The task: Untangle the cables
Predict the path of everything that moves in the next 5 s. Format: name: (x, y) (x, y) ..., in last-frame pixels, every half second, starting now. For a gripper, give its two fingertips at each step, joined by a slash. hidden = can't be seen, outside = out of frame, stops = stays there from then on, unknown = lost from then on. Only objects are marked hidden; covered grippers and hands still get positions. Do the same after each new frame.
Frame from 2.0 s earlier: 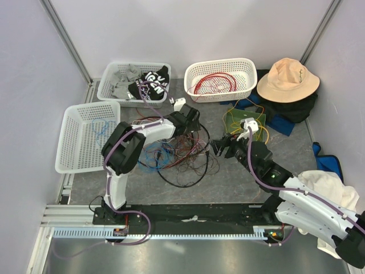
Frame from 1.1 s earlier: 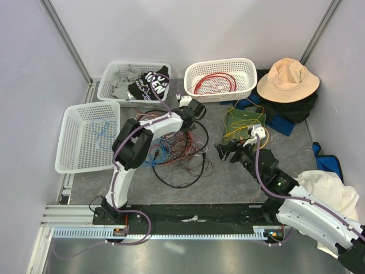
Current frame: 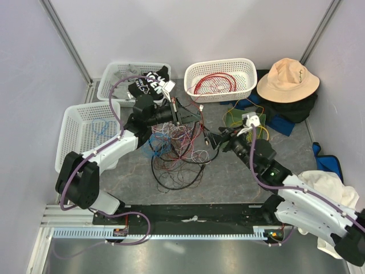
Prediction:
long red cable: (186, 132) (186, 132) (197, 125) (202, 131) (209, 142) stops
robot's left gripper: (201, 118)/(201, 118) (200, 118)/(200, 118) (195, 123)/(195, 123) (174, 134)/(188, 131) (165, 121)/(178, 123) (210, 151)/(220, 162) (214, 143)/(228, 153) (205, 136)/(218, 131) (217, 135)/(225, 124) (219, 137)/(225, 127) (218, 128)/(219, 127)
robot's right gripper: (207, 132)/(219, 127) (198, 132)/(206, 129) (214, 116)/(214, 116) (218, 114)/(218, 114) (219, 103)/(219, 103) (224, 118)/(230, 117) (231, 123)/(238, 122) (233, 125)/(240, 125) stops

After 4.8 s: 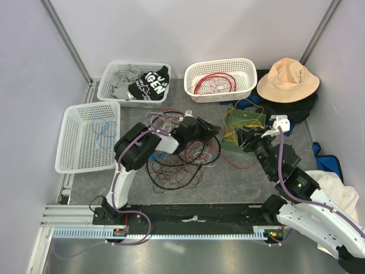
long red cable: (210, 144) (210, 143) (210, 143) (209, 140) (208, 138) (208, 137) (208, 136) (208, 135) (210, 127) (209, 98) (207, 93)
robot's left gripper: (218, 131)/(220, 128) (218, 125)/(218, 125) (213, 129)/(218, 120) (218, 129)/(221, 123) (218, 123)/(219, 120) (215, 122)/(216, 120) (212, 123)/(212, 120) (211, 123)/(212, 121) (199, 125)/(203, 115) (170, 114)/(178, 107) (181, 117)/(196, 129)
robot's right gripper: (236, 127)/(243, 127) (235, 128)/(242, 127) (234, 129)/(241, 128) (234, 129)/(241, 128) (234, 130)/(241, 130) (243, 131)/(256, 134) (250, 133)/(261, 137) (252, 140)/(253, 140) (252, 109)/(252, 109) (246, 60)/(246, 60) (233, 51)/(233, 51)

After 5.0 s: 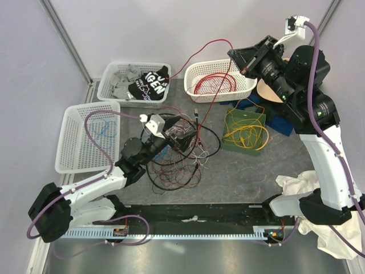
long red cable: (206, 92) (206, 95) (206, 91) (193, 89) (194, 87) (189, 83) (175, 81) (180, 79) (183, 80) (198, 77) (212, 75)
thick black cable: (182, 152) (182, 152) (182, 152) (174, 150) (176, 153) (177, 154) stops
thin white cable: (182, 140) (180, 140) (180, 139) (170, 134) (173, 138) (174, 140) (174, 140) (173, 140) (173, 141) (177, 143) (180, 146)
thin brown wire: (175, 171) (175, 171) (175, 171) (170, 170) (166, 173) stops
robot's left gripper: (182, 117)/(196, 130) (198, 109)/(212, 124) (209, 106)/(209, 106) (187, 37)/(187, 37) (210, 25)/(210, 25) (196, 12)/(196, 12) outside outside (178, 2)/(178, 2) (161, 36)/(161, 36) (159, 74)/(159, 74)
robot's right gripper: (232, 51)/(232, 51) (230, 57)/(230, 57) (241, 64)/(241, 64) (242, 93)/(242, 93) (223, 95)/(223, 95) (197, 124)/(208, 119) (195, 134)/(205, 126) (184, 141)/(194, 131) (182, 129)/(183, 128) (212, 64)/(212, 64) outside

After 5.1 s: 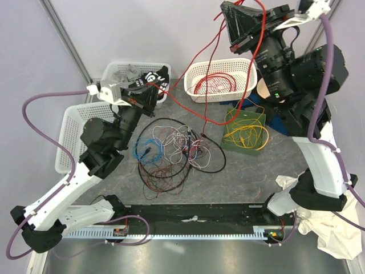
long red cable: (214, 74) (213, 79) (210, 83) (212, 84) (211, 82) (206, 77) (205, 70) (204, 64) (206, 65) (209, 68) (211, 81)
robot's left gripper: (159, 79)/(159, 79) (177, 108)/(177, 108) (184, 129)/(192, 139) (197, 132)/(206, 145) (211, 132)/(217, 140) (201, 88)/(201, 88) (171, 30)/(171, 30) (196, 43)/(196, 43) (203, 47)/(203, 47) (205, 44)/(205, 44) (200, 54)/(211, 53)
robot's right gripper: (228, 2)/(228, 2) (214, 9)/(214, 9) (211, 15)/(211, 15) (205, 24)/(205, 24) (207, 32)/(207, 32) (229, 30)/(229, 30) (231, 33)/(231, 33) (228, 36)/(228, 36) (225, 44)/(225, 44) (227, 49)/(227, 49) (224, 54)/(237, 60)

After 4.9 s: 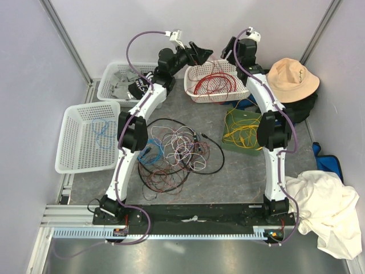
robot's left gripper: (201, 51)/(212, 51) (195, 71)/(207, 68) (184, 76)/(197, 76) (189, 117)/(196, 109) (197, 111)/(199, 102) (203, 102)/(203, 101) (208, 90)/(208, 90) (214, 96)/(214, 96) (210, 123)/(210, 123) (211, 99)/(211, 99) (212, 85)/(212, 85)
robot's right gripper: (224, 52)/(237, 57) (226, 62)/(239, 68) (213, 70)/(227, 76) (213, 111)/(225, 116) (226, 120)/(238, 123) (227, 122)/(240, 125) (229, 122)/(243, 124) (231, 124)/(245, 125) (233, 125)/(248, 127) stops

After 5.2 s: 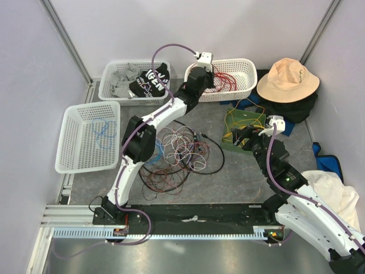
thin brown wire: (166, 175) (166, 175) (166, 175) (166, 175) (166, 175) (166, 175) (167, 171) (175, 150) (176, 139) (174, 143) (171, 155)
robot's left gripper: (214, 75)/(214, 75) (208, 76)/(211, 76) (190, 70)/(209, 71) (165, 130)/(184, 129) (161, 154)/(176, 152) (164, 170)/(177, 168) (173, 169)/(173, 169) (177, 117)/(177, 117) (179, 94)/(179, 94) (163, 98)/(163, 98) (154, 142)/(165, 142)
robot's right gripper: (233, 128)/(248, 130) (233, 128)/(249, 130) (229, 129)/(247, 131) (218, 137)/(234, 140) (212, 140)/(228, 141) (212, 147)/(228, 147) (214, 149)/(230, 148) (217, 145)/(233, 146) (212, 134)/(226, 133) (206, 125)/(220, 124) (205, 128)/(219, 127)

